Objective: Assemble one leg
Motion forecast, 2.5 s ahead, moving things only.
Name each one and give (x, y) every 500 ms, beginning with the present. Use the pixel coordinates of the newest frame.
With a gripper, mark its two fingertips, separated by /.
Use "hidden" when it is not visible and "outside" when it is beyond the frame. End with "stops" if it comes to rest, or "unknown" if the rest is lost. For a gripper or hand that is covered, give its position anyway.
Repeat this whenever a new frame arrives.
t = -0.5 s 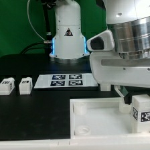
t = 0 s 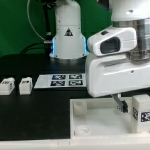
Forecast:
robot gripper: (126, 111)/(149, 104) (130, 108)/(149, 107) (133, 105)/(149, 109) (136, 103)/(148, 111) (135, 103)/(149, 112) (132, 104)/(149, 111)

